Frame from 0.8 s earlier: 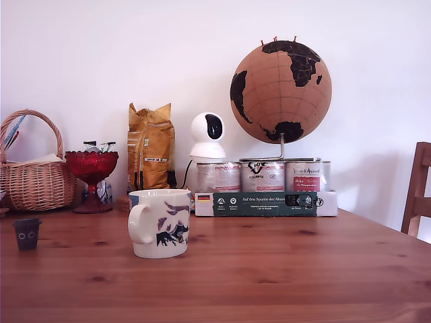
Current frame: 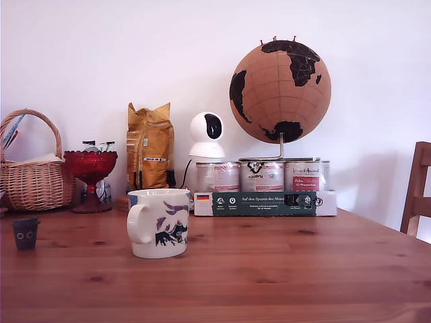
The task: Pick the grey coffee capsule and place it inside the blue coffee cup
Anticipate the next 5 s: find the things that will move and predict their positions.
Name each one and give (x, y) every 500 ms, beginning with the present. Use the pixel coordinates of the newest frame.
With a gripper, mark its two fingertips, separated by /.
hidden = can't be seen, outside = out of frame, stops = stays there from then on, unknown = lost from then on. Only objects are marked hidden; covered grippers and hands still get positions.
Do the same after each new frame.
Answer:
grey coffee capsule: (26, 233) (25, 233) (25, 233) (25, 234) (28, 232) (59, 202) (140, 127) (148, 164) hidden hidden hidden
gripper: outside outside outside/(8, 189) outside/(27, 216) (19, 227)/(46, 226) (59, 205)/(74, 200) (153, 119)/(165, 114) (155, 162)/(169, 158) (158, 160)/(170, 158) (86, 87)/(86, 87) (4, 41)/(5, 41)

